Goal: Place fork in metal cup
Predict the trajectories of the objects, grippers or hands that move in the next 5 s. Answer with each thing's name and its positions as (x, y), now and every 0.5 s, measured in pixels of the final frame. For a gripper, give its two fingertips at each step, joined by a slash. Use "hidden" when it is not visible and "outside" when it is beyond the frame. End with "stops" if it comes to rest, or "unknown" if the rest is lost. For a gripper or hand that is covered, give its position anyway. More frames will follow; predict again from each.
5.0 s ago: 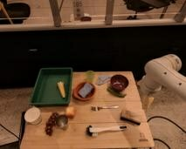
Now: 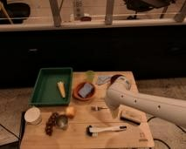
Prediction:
robot's right gripper: (114, 117)/(103, 100) (112, 118)/(101, 101) (111, 119)/(100, 102) (110, 119)/(99, 103) (109, 120)/(99, 103) (109, 120)/(98, 104) (108, 120)/(98, 105) (105, 117)/(100, 108) (103, 113)/(103, 111) (104, 112)/(102, 109) (101, 111)/(100, 109)

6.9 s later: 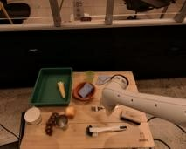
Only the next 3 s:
metal fork: (105, 108) (105, 108) (105, 108) (105, 108) (105, 109) (107, 111) (107, 112)
robot's right gripper: (111, 118)/(98, 101) (111, 118)/(99, 101) (111, 118)/(100, 102) (111, 119)/(103, 105) (108, 114)/(106, 110) (108, 112)/(107, 111) (108, 113)/(108, 112)

